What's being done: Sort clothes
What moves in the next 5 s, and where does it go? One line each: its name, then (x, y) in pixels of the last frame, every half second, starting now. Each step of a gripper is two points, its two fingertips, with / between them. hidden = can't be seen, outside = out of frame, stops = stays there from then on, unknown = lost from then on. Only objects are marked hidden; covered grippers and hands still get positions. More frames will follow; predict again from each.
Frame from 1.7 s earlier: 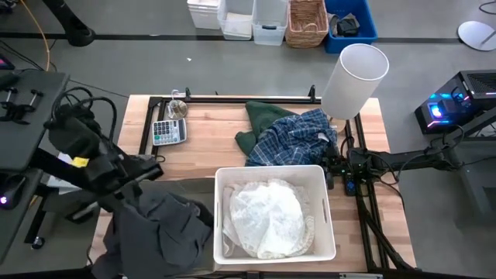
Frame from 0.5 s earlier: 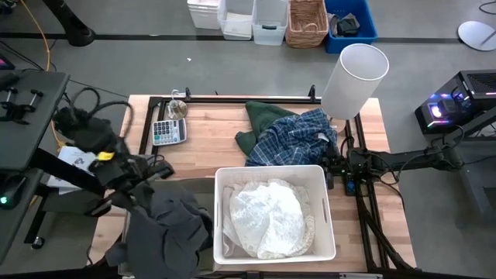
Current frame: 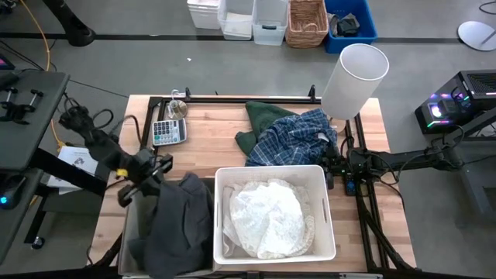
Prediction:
blue plaid shirt: (293, 142) (293, 142) (293, 142) (293, 142) (293, 142) (292, 140) (287, 130) (281, 120) (252, 135) (207, 165) (163, 195)
left gripper: (160, 197)/(165, 195) (163, 219)/(177, 214) (167, 231)/(187, 225) (177, 204)/(192, 200) (223, 170)/(235, 161) (259, 148)/(271, 132) (250, 121)/(257, 110) (241, 94)/(244, 88) (219, 109)/(221, 105) (188, 152)/(192, 149) (158, 195)/(163, 193)

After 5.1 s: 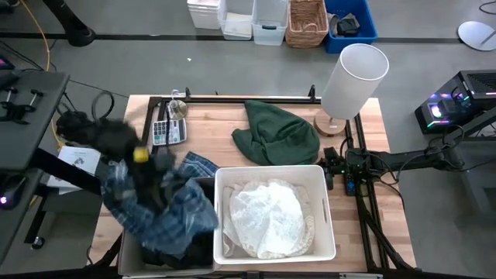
blue plaid shirt: (163, 201) (165, 206) (169, 203) (174, 201) (173, 209) stops
left gripper: (159, 213)/(164, 211) (158, 239)/(162, 237) (175, 252)/(180, 250) (185, 249)/(190, 246) (173, 262)/(193, 249) (165, 235)/(183, 224) (167, 183)/(183, 172) (178, 177)/(186, 166) (179, 173)/(184, 169) (170, 194)/(175, 192) (154, 235)/(159, 233)

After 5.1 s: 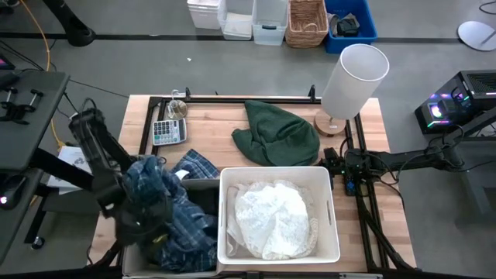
left gripper: (151, 243)/(156, 241) (157, 246)/(164, 243) (165, 244)/(183, 237) (151, 226)/(171, 222) (148, 209)/(165, 202) (162, 175)/(174, 167) (163, 163)/(171, 157) (155, 170)/(161, 165) (147, 180)/(152, 177) (139, 206)/(143, 204) (159, 241)/(164, 239)

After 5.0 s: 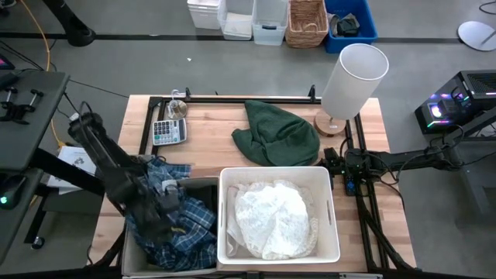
dark gray garment: (182, 229) (183, 230) (184, 231) (182, 227) (178, 217) stops
gray fabric bin: (173, 228) (174, 229) (175, 230) (173, 225) (168, 212) stops
left gripper: (159, 241)/(164, 239) (181, 252)/(185, 250) (187, 248)/(192, 245) (179, 243)/(188, 238) (165, 241)/(181, 232) (158, 214)/(174, 206) (156, 191)/(171, 181) (160, 175)/(171, 164) (160, 172)/(167, 167) (160, 190)/(169, 185) (159, 213)/(172, 207)

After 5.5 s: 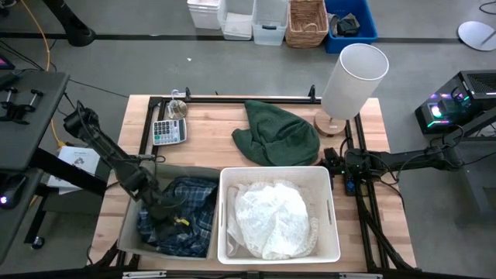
dark green garment: (276, 136) (276, 136) (276, 136) (276, 136) (276, 136) (276, 136) (268, 131) (226, 107) (189, 103) (167, 181) (159, 223)
left gripper: (159, 236)/(175, 229) (165, 225)/(183, 218) (220, 150)/(235, 139) (252, 124)/(261, 115) (259, 137)/(268, 125) (259, 139)/(266, 131) (250, 131)/(254, 128) (202, 101)/(204, 97) (160, 93)/(162, 89) (144, 177)/(148, 174) (136, 216)/(141, 214)

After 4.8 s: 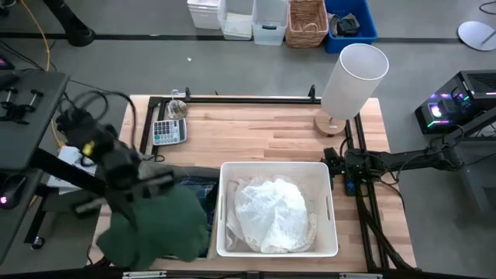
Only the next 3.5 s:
dark green garment: (154, 227) (166, 216) (177, 205) (170, 203) (166, 210) (173, 214) stops
left gripper: (134, 227)/(139, 225) (139, 200)/(143, 197) (145, 173)/(148, 169) (136, 169)/(140, 165) (149, 209)/(154, 206) (175, 229)/(180, 226) (185, 227)/(191, 223) (166, 220)/(181, 216)

